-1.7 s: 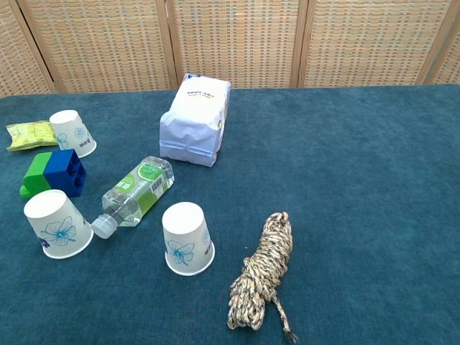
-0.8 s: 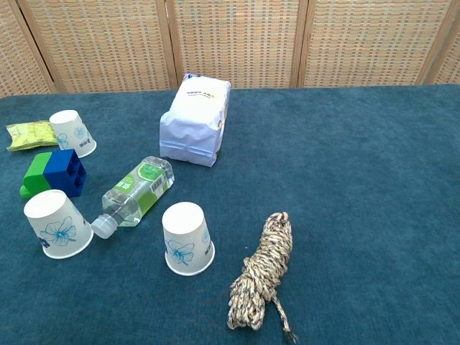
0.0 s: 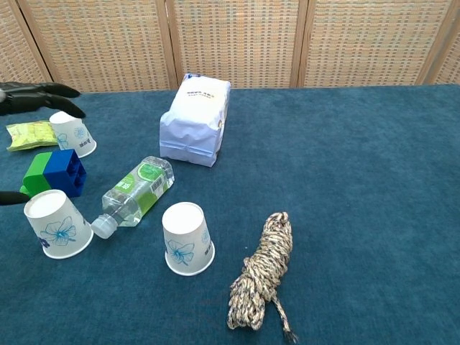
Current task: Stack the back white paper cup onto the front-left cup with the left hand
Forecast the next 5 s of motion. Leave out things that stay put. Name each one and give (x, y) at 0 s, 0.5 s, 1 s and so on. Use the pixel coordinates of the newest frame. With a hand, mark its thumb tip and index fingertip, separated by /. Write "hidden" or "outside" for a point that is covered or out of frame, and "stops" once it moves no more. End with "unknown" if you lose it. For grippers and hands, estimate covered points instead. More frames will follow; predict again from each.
white paper cup with blue flowers: (188, 239) (188, 239) (188, 239) (188, 237) (189, 226) (101, 143) (47, 157) (18, 181) (39, 195) (55, 219) (55, 219)
silver and black robot hand: (28, 198)/(83, 116) (97, 212)/(150, 147) (153, 227)/(202, 175) (169, 240)/(210, 196) (173, 232)/(199, 198) (77, 148)/(111, 113) (29, 164)/(53, 127) (0, 191)/(20, 154) (2, 196)/(39, 158) (7, 175)/(60, 123) (10, 118)/(47, 66)

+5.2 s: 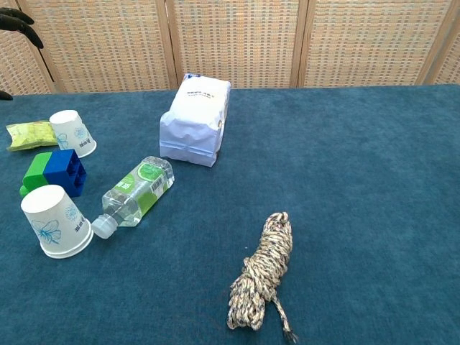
white paper cup with blue flowers: (73, 134) (73, 134) (73, 134) (73, 134) (74, 133) (86, 118) (60, 100) (34, 144) (28, 162) (29, 176) (44, 202)
silver and black robot hand: (11, 98)/(42, 47) (26, 102)/(47, 62) (37, 116)/(55, 86) (55, 130)/(69, 101) (63, 132)/(71, 109) (73, 116)/(83, 91) (31, 97)/(57, 65) (0, 143)/(33, 108) (0, 163)/(28, 127) (0, 177)/(31, 142) (4, 179)/(57, 135)

